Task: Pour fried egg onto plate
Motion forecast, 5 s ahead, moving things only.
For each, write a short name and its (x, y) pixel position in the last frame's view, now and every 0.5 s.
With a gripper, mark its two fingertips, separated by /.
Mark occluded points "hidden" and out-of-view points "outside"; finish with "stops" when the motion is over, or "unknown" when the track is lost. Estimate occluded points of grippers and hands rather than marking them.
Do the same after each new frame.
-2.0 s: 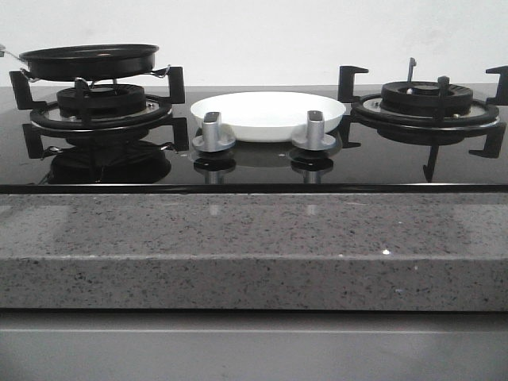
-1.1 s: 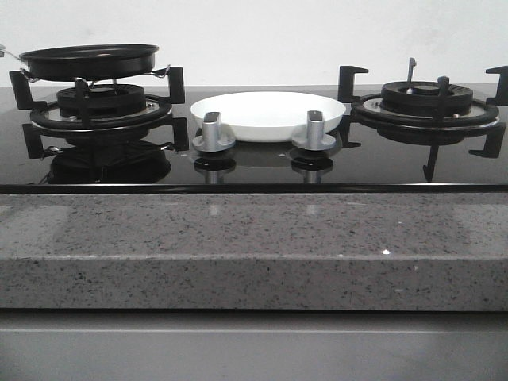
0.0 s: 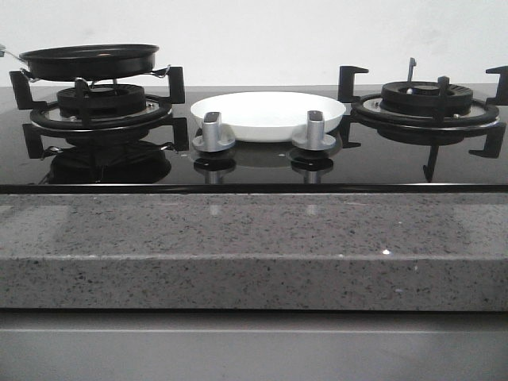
robot's right gripper: outside outside outside outside outside outside outside (344, 51)/(374, 51) (321, 98)/(339, 98) (324, 103)/(336, 103) (324, 98)/(326, 98)

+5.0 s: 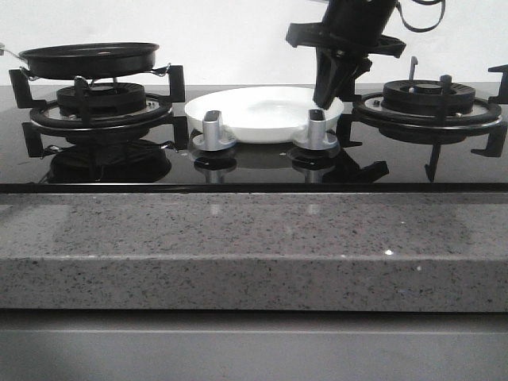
white plate: (264, 115) (264, 115) (264, 115) (265, 93) (266, 57) (267, 20) (295, 49) (303, 67) stops
robot's right gripper: (324, 98)/(326, 98) (324, 98)/(327, 98) (324, 98)/(327, 98) (324, 98)/(327, 98) (325, 69)/(327, 69) outside (380, 24)/(383, 24) (387, 38)/(390, 38) stops

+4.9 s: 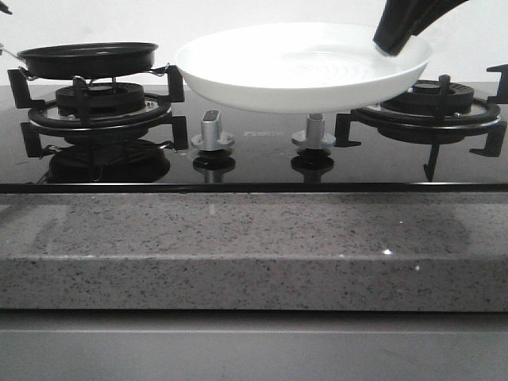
black frying pan: (89, 62) (90, 58) (115, 48) (181, 28) (248, 7) hidden hidden hidden (83, 14) (83, 49) (81, 59)
fried egg: hidden hidden hidden hidden (268, 2) (284, 14) (301, 35) (317, 57) (321, 62) stops

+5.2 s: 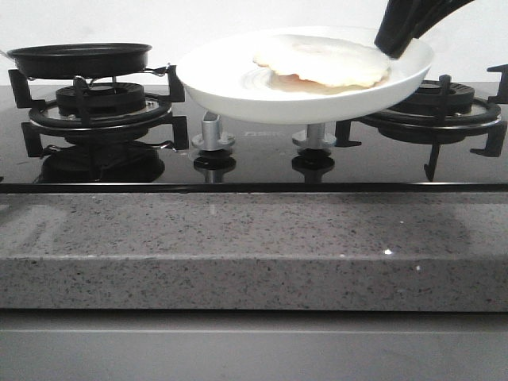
white plate: (305, 75) (305, 75) (305, 75) (305, 75) (305, 75) (305, 75) (303, 73) (283, 75) (261, 86) (265, 110) (263, 116)
fried egg: (321, 62) (321, 62) (321, 62) (321, 62) (321, 62) (321, 62) (320, 60) (299, 67) (274, 81) (276, 104) (272, 109)
robot's right gripper: (388, 40)/(391, 41) (388, 40)/(391, 41) (388, 40)/(391, 41) (388, 40)/(391, 41) (388, 40)/(391, 41) (388, 40)/(391, 41) (388, 40)/(390, 41) (368, 39)/(370, 40) (325, 74)/(327, 75) (325, 86)/(335, 89) (372, 38)/(372, 38)

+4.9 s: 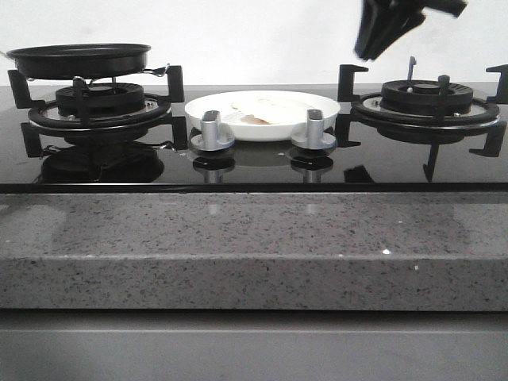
robot's right gripper: (357, 51)/(367, 53) outside outside outside outside outside outside outside outside outside outside

